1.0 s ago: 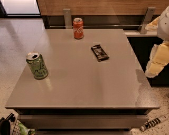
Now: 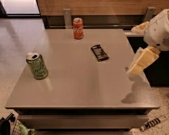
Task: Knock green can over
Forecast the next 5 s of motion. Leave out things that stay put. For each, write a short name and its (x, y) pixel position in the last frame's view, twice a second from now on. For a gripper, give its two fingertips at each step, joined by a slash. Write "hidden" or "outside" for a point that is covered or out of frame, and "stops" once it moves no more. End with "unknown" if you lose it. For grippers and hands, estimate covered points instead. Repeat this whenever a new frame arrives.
robot gripper: (129, 75)/(132, 30) (109, 75)/(116, 35) (89, 76)/(98, 39) (82, 77)/(91, 43) (79, 78)/(89, 44) (68, 76)/(78, 45) (60, 76)/(71, 45) (52, 76)/(65, 46) (44, 76)/(58, 47) (36, 79)/(52, 47) (30, 76)/(44, 52)

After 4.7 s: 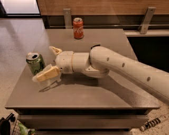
green LaCroix can: (38, 66) (37, 66) (37, 67) (36, 67) (37, 66) (38, 62) (41, 58) (43, 59) (44, 63) (46, 66) (46, 69)
robot gripper: (34, 79)/(50, 47) (28, 74)/(41, 54) (26, 71)/(36, 57) (27, 70)/(35, 57) (27, 69)/(35, 56) (29, 66)/(36, 53) (32, 64)/(38, 52) (35, 66)/(40, 54) (38, 71)/(42, 58) (41, 74)/(44, 62) (42, 78)/(45, 65)

